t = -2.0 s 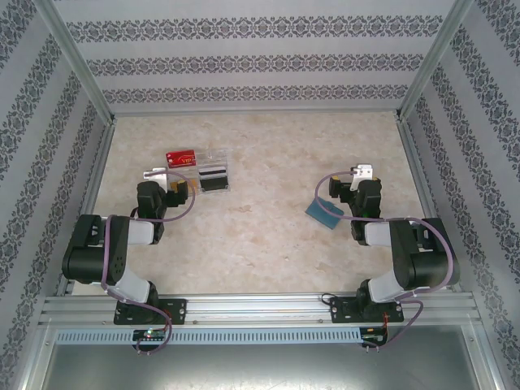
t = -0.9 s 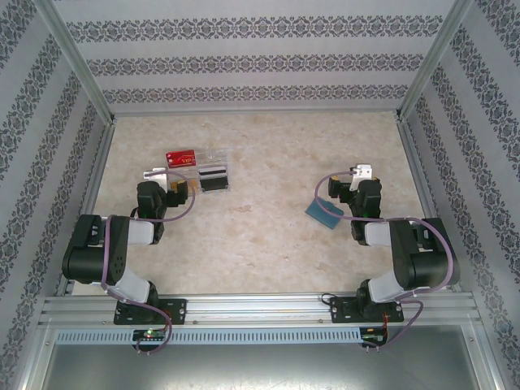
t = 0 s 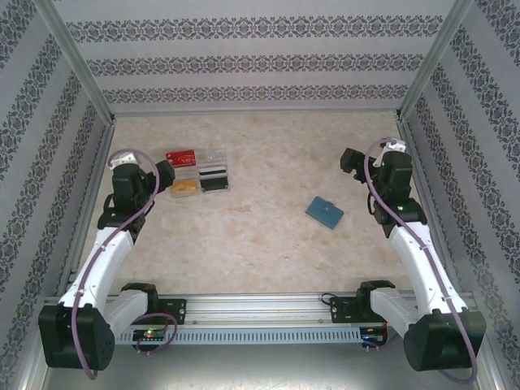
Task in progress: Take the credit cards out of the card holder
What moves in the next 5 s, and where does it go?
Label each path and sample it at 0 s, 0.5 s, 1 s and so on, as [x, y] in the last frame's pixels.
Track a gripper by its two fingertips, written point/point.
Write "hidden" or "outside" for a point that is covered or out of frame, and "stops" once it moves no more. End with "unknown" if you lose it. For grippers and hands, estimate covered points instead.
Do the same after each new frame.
blue card holder: [324, 213] [324, 213] [324, 213] [276, 220] [268, 223] [261, 225] [253, 227] [254, 226] stops
robot's left gripper: [142, 178]/[168, 165] [167, 191]/[189, 178] [170, 193]/[192, 181] [179, 200]/[200, 188] [200, 213]/[220, 201] [223, 222]/[237, 212] [239, 231]/[249, 225] [245, 233]/[253, 227] [252, 227]/[254, 225] stops
robot's right gripper: [350, 150]/[378, 160] [316, 183]/[340, 192] [310, 202]/[333, 207] [262, 211]/[283, 216] [276, 208]/[293, 213] [268, 223]/[275, 225] [262, 223]/[270, 224] [261, 226]/[267, 227] [263, 223]/[270, 224] [257, 215]/[264, 217] [252, 215]/[260, 218]

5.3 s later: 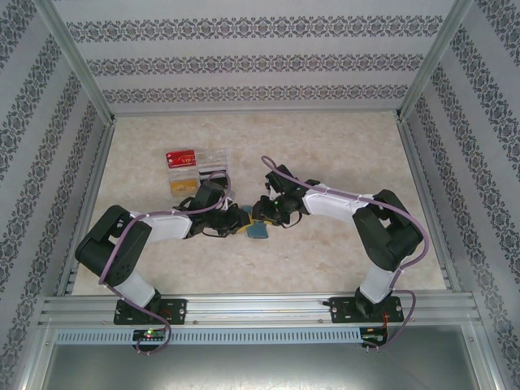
blue card holder: [256, 223] [255, 223] [253, 224] [253, 225] [249, 223] [244, 221] [248, 222] [254, 223] stops
robot's left gripper: [253, 226]/[254, 225] [252, 228]/[253, 226] [246, 229]/[254, 223] [224, 224]/[244, 214] [200, 221]/[223, 208] [202, 226]/[222, 214] [232, 219]/[240, 214] [267, 211]/[269, 211] [269, 221]/[270, 221] [269, 215]/[270, 215] [238, 221]/[253, 218]
robot's right gripper: [253, 217]/[260, 219] [258, 221]/[260, 222] [270, 224]/[276, 225] [266, 218]/[271, 218] [259, 206]/[260, 206] [250, 208]/[252, 208] [276, 211]/[277, 211] [283, 214]/[286, 214] [279, 206]/[283, 207] [277, 222]/[278, 223] [276, 225]/[278, 225]

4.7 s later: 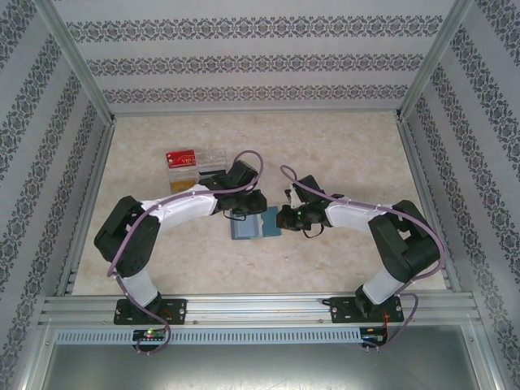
robot's left gripper: [263, 211]/[267, 210] [236, 223]/[250, 219] [238, 223]/[250, 220] [238, 226]/[251, 223] [247, 225]/[259, 221] [264, 219]/[276, 214] [256, 213]/[270, 208] [232, 221]/[249, 214] [236, 226]/[251, 220] [238, 220]/[250, 215] [237, 225]/[252, 219]

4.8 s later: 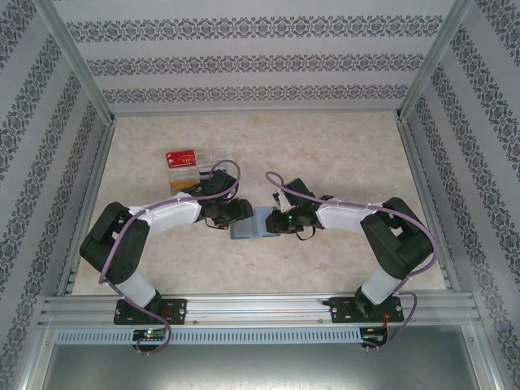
robot's left gripper: [237, 222]/[252, 217] [240, 225]/[254, 219] [247, 223]/[260, 217] [255, 218]/[266, 213] [264, 219]/[275, 213] [268, 218]/[277, 214] [260, 218]/[269, 214] [261, 222]/[270, 219] [263, 224]/[269, 222] [265, 223]/[266, 222] [259, 222]/[259, 222]
robot's right gripper: [267, 227]/[272, 227] [266, 226]/[271, 226] [265, 225]/[270, 225] [265, 225]/[270, 225] [276, 222]/[281, 222] [284, 212]/[288, 213] [274, 221]/[278, 221] stops

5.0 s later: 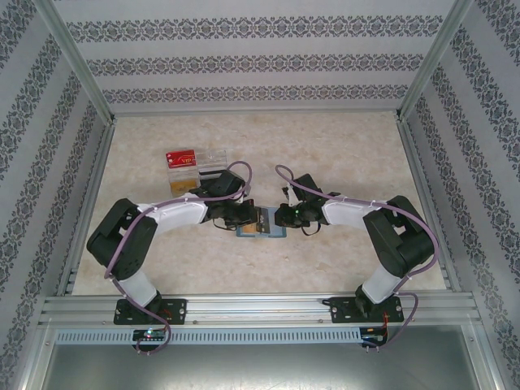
black VIP card: [261, 220] [246, 204] [236, 188] [240, 176] [235, 173] [219, 173] [204, 175] [211, 177] [214, 180] stops
robot's left gripper: [259, 222]/[259, 222] [239, 214]/[239, 214] [235, 190]/[235, 190] [234, 181]/[234, 180] [231, 176]/[233, 172] [224, 175]/[224, 175] [201, 171]/[201, 171] [207, 176]/[207, 176] [217, 183]/[217, 183] [216, 181]/[216, 181] [215, 176]/[216, 180]
robot's right gripper: [275, 220]/[278, 220] [268, 214]/[275, 214] [247, 181]/[257, 185] [238, 162]/[240, 165] [231, 160]/[231, 161] [239, 161]/[245, 170] [256, 183]/[275, 187] [267, 186]/[288, 189] stops

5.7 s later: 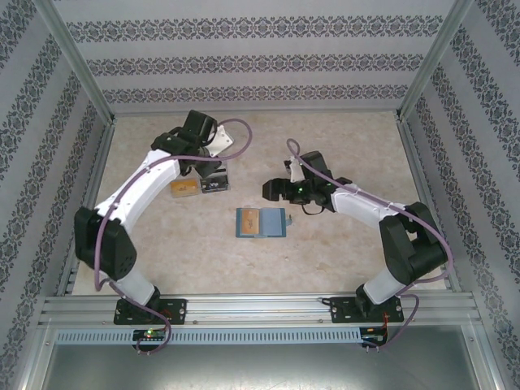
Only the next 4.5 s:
robot's left gripper: [209, 157]/[216, 165] [192, 187]/[208, 189] [212, 197]/[225, 195] [237, 214]/[244, 212] [240, 220]/[244, 219] [242, 222]/[244, 222] stops
robot's right gripper: [263, 191]/[281, 193] [247, 219]/[260, 217] [251, 214]/[259, 215] [256, 212]/[262, 213] [257, 212]/[262, 214] [256, 213]/[260, 214] [256, 213]/[259, 214] [257, 213]/[258, 214] [263, 214]/[263, 214] [259, 214]/[263, 216]

